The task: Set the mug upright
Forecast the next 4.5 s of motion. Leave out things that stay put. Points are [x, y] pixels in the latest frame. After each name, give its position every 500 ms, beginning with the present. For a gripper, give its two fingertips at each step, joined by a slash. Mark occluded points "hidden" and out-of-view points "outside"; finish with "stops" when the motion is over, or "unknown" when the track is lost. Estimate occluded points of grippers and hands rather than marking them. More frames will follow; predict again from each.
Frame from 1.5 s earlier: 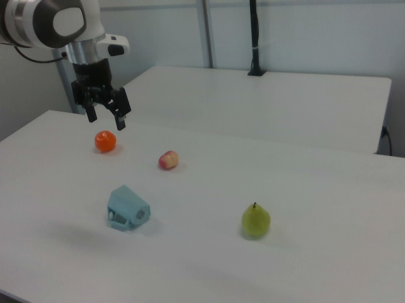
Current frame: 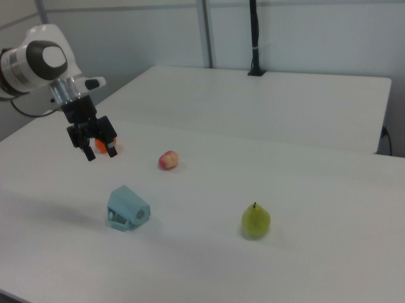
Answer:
light blue mug: [128, 208] [128, 208] [128, 207] [127, 207] [127, 206] [124, 193] [122, 178] [112, 182] [109, 183] [112, 181]
black robot gripper: [91, 160]/[113, 156] [102, 182]/[117, 174] [111, 191]/[122, 184] [119, 196]/[127, 191] [128, 200]/[132, 197] [128, 188]/[132, 186] [127, 176]/[132, 174] [120, 179]/[125, 179] [113, 177]/[125, 177] [107, 169]/[135, 168]

